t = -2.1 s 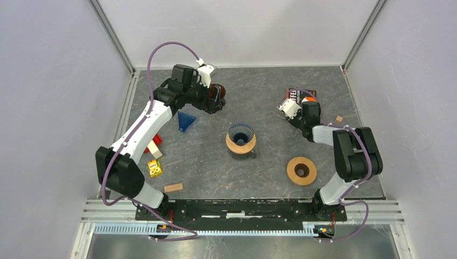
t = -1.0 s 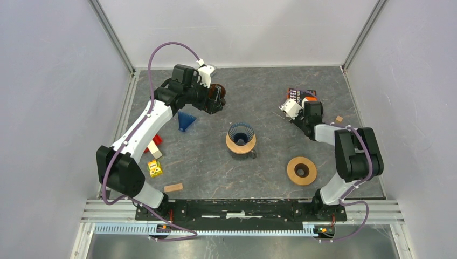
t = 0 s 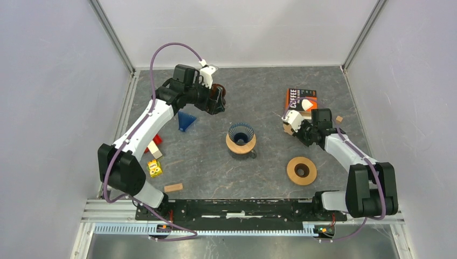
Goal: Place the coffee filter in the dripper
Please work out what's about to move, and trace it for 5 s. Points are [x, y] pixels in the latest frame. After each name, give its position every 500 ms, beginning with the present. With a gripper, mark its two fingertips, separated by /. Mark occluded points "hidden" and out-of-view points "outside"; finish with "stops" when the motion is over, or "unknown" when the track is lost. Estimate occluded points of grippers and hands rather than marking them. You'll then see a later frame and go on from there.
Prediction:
brown paper coffee filter: [296, 129] [294, 129] [293, 129] [293, 129] [295, 129] [292, 125] [271, 117] [247, 114] [246, 119] [252, 94] [253, 94]
robot's left gripper: [211, 102]/[224, 109] [215, 101]/[227, 108] [216, 100]/[228, 108] [215, 101]/[227, 109] [215, 103]/[227, 111] [215, 103]/[227, 111] [226, 96]/[236, 108] [231, 102]/[234, 117] [222, 99]/[228, 114] [221, 82]/[234, 82] [238, 85]/[246, 80]
robot's right gripper: [299, 137]/[299, 137] [296, 131]/[296, 131] [292, 138]/[297, 129] [294, 140]/[299, 132] [298, 138]/[299, 137] [296, 132]/[296, 132] [270, 114]/[270, 114] [254, 114]/[254, 114] [254, 120]/[254, 120] [259, 97]/[259, 97] [259, 97]/[259, 97]

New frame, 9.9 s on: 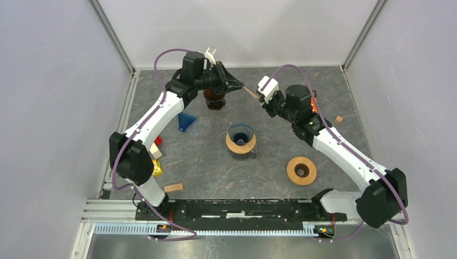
robot's left gripper: [242, 86]/[243, 85] [242, 88]/[243, 87] [243, 87]/[243, 87] [242, 88]/[242, 88] [245, 88]/[245, 88] [249, 92]/[249, 92] [248, 93]/[248, 93] [249, 96]/[249, 96] stops
robot's right gripper: [259, 99]/[259, 99] [259, 99]/[259, 99] [259, 99]/[259, 99] [254, 105]/[256, 102] [248, 103]/[256, 92] [247, 99]/[254, 90] [251, 100]/[257, 92] stops

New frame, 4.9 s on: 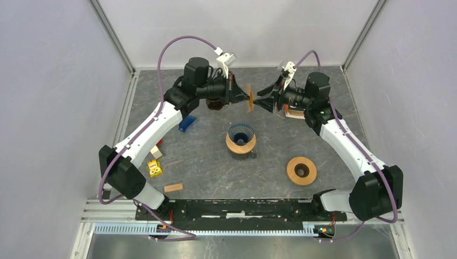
brown paper coffee filter: [250, 98] [250, 101] [252, 102] [254, 102] [256, 104] stops
robot's left gripper: [250, 97]/[250, 97] [253, 100]/[253, 100] [256, 101]/[256, 101] [251, 89]/[257, 93] [254, 94]/[266, 104] [251, 99]/[263, 110] [251, 100]/[261, 110] [251, 100]/[260, 107] [250, 98]/[259, 106] [247, 96]/[258, 105] [243, 94]/[255, 102]

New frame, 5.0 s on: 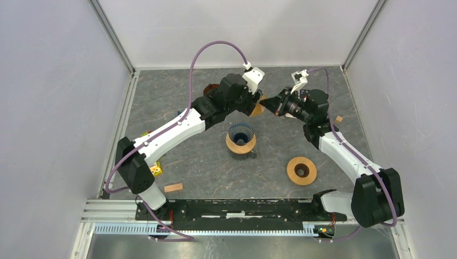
robot's left gripper: [243, 94]/[255, 102] [244, 94]/[257, 104] [244, 94]/[258, 104] [243, 95]/[257, 105] [243, 96]/[257, 106] [245, 92]/[260, 101] [245, 94]/[259, 103] [242, 94]/[258, 102] [244, 96]/[261, 103] [249, 101]/[262, 107] [257, 104]/[260, 105]

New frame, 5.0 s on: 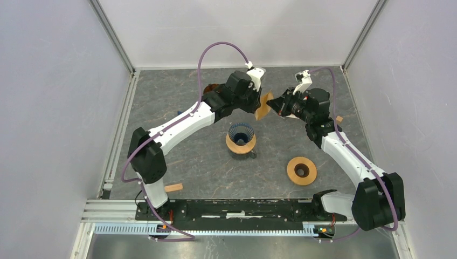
robot's left gripper: [258, 104]/[260, 105] [259, 102]/[259, 102] [256, 101]/[256, 101] [256, 102]/[256, 102] [258, 102]/[258, 102] [258, 102]/[258, 102] [257, 103]/[257, 103] [253, 100]/[253, 100] stops

